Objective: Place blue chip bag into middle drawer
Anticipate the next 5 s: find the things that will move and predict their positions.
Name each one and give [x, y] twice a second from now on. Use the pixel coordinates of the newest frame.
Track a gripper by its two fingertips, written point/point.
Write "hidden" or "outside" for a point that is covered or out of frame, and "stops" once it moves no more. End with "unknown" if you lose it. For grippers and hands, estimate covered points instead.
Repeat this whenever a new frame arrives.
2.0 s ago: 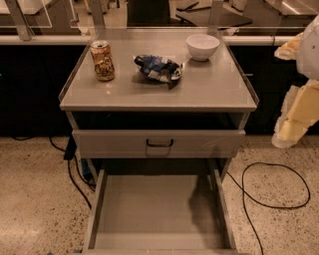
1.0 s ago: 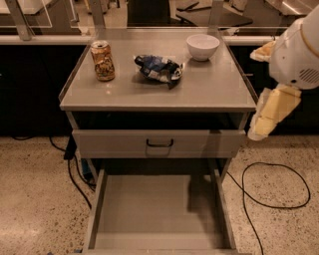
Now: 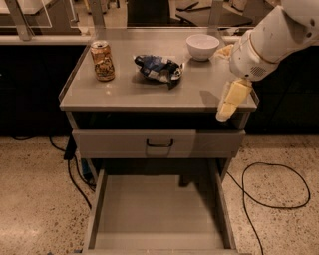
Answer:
robot gripper: [215, 54]/[221, 118] [211, 56]/[218, 119] [199, 61]/[207, 120] [187, 59]/[199, 111] [182, 59]/[197, 109] [180, 61]/[196, 109] [178, 62]/[195, 110] [174, 58]/[194, 105] [166, 43]/[189, 90] [155, 31]/[182, 80] [144, 36]/[170, 84]

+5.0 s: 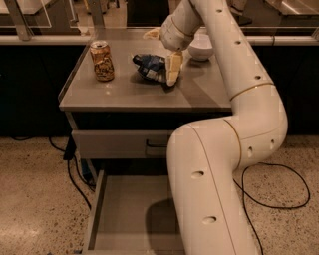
blue chip bag: [157, 69] [156, 68] [155, 63] [155, 66] [156, 67] [153, 57] [150, 39] [156, 20] [163, 2] [200, 1] [228, 7]
robot gripper: [144, 36]/[170, 84] [144, 39]/[167, 82] [146, 49]/[159, 75] [150, 58]/[155, 66] [150, 59]/[155, 65] [146, 48]/[151, 54] [142, 30]/[147, 35] [143, 15]/[149, 21] outside outside outside

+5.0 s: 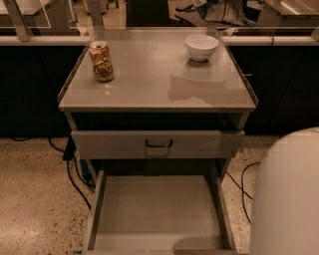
blue chip bag: [228, 7] [243, 19] [240, 33] [233, 45] [218, 48] [215, 53] [210, 48] [203, 53] [194, 71] [185, 90] [181, 101]
robot gripper: outside [246, 3]/[251, 14] [246, 17]/[251, 31] [239, 31]/[244, 43] [224, 36]/[229, 48] [220, 41]/[224, 53] [215, 35]/[219, 49] [208, 39]/[212, 53] [199, 58]/[202, 72] [190, 78]/[193, 92] [186, 89]/[189, 103]

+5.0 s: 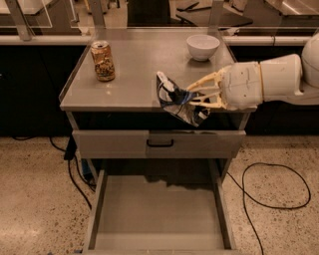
blue chip bag: [181, 101] [180, 146] [179, 170] [179, 184] [178, 198] [172, 209] [163, 231] [157, 240] [157, 239] [150, 210] [148, 206]
robot gripper: [186, 89]/[189, 103] [184, 136]/[188, 149] [183, 162]/[186, 175] [182, 179]/[186, 190] [182, 195]/[185, 206] [176, 206]/[179, 217] [166, 228]/[168, 238] [158, 236]/[161, 246] [158, 236]/[160, 246] [151, 208]/[154, 217] [149, 204]/[151, 212]

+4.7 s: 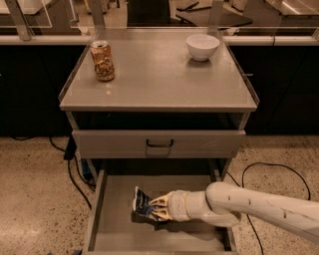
blue chip bag: [148, 205] [147, 206] [146, 217] [146, 229] [147, 234] stops
robot gripper: [149, 203]/[152, 212] [148, 204]/[151, 213] [147, 199]/[152, 219] [148, 190]/[154, 228] [151, 180]/[159, 237] [156, 184]/[162, 248] outside outside outside outside outside

